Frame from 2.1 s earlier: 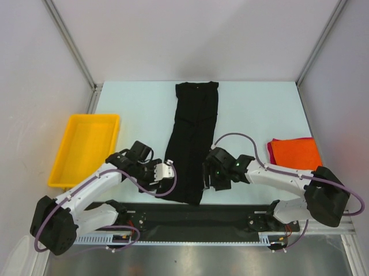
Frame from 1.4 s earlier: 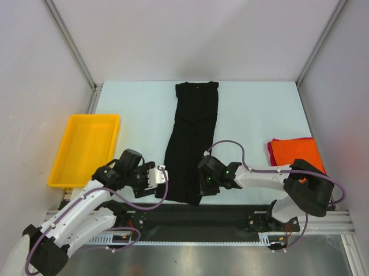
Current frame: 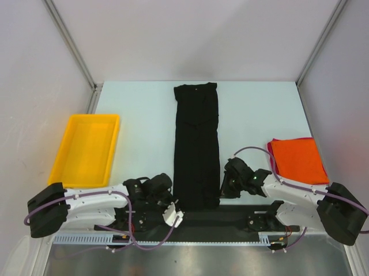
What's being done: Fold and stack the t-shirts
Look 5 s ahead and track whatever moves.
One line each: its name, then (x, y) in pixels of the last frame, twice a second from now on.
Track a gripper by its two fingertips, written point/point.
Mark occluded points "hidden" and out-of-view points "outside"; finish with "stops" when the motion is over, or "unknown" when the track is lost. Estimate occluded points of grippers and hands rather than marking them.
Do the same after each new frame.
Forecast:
black t-shirt: (197, 147) (197, 134) (198, 123) stops
robot's left gripper: (176, 203)/(176, 203) (182, 158)/(182, 158) (181, 134)/(181, 134) (180, 125)/(180, 125) (172, 107)/(176, 111) (182, 120)/(186, 123) (175, 117)/(180, 120) (191, 143)/(194, 147) (184, 147)/(189, 153) (178, 157)/(179, 168) (179, 155)/(179, 155)
robot's right gripper: (218, 197)/(218, 197) (216, 159)/(216, 159) (216, 131)/(216, 131) (212, 125)/(216, 127) (212, 116)/(217, 118) (211, 129)/(214, 131) (216, 125)/(221, 128) (217, 154)/(217, 154) (222, 152)/(225, 153) (218, 156)/(225, 158) (219, 156)/(220, 156)

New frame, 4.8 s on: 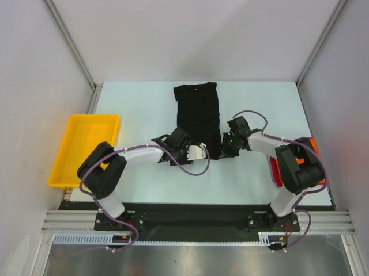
black t-shirt: (198, 122) (198, 127) (198, 157) (197, 151) (198, 145) (199, 140) (199, 139) (199, 139) (199, 139) (200, 139) (209, 143)
robot's left gripper: (179, 150)/(180, 161) (178, 158)/(178, 158) (165, 187)/(165, 187) (172, 147)/(172, 147) (176, 128)/(176, 128) (178, 123)/(179, 124) (170, 109)/(176, 114) (181, 119)/(186, 122) (176, 112)/(184, 116) (161, 111)/(173, 118) (156, 112)/(168, 119)
robot's right gripper: (219, 156)/(220, 156) (220, 158)/(220, 158) (216, 192)/(216, 192) (223, 146)/(223, 146) (221, 129)/(221, 129) (221, 122)/(222, 123) (222, 116)/(227, 118) (214, 126)/(217, 127) (214, 118)/(228, 122) (214, 141)/(223, 144) (225, 148)/(225, 148)

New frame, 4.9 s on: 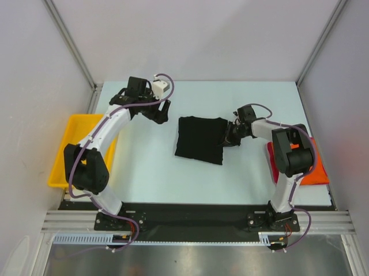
black t-shirt: (201, 140) (230, 153) (247, 160) (268, 168) (276, 163) (285, 158) (292, 156) (298, 157) (299, 159) stops
robot's left gripper: (155, 112)/(168, 120) (155, 111)/(167, 119) (153, 106)/(165, 114) (151, 97)/(163, 105) (150, 98)/(162, 105) (149, 99)/(162, 106) (147, 98)/(160, 105) (147, 98)/(162, 106) (147, 99)/(162, 107) (147, 100)/(161, 108) (143, 102)/(158, 110)
robot's right gripper: (220, 145)/(220, 145) (251, 153)/(251, 153) (270, 147)/(270, 147) (287, 162)/(287, 162) (295, 151)/(295, 151) (302, 149)/(302, 149) (314, 148)/(314, 148) (323, 153)/(323, 153) (327, 155)/(327, 155) (334, 147)/(341, 148) (316, 143)/(316, 143)

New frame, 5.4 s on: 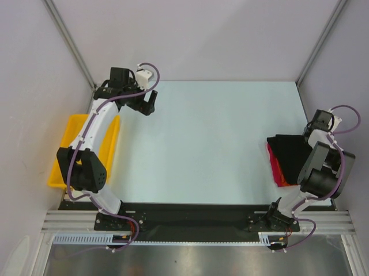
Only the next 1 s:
robot's left gripper: (138, 101)/(154, 110) (133, 104)/(149, 114) (120, 123)/(138, 134)
robot's right gripper: (316, 147)/(316, 147) (321, 123)/(339, 135) (281, 122)/(302, 130)

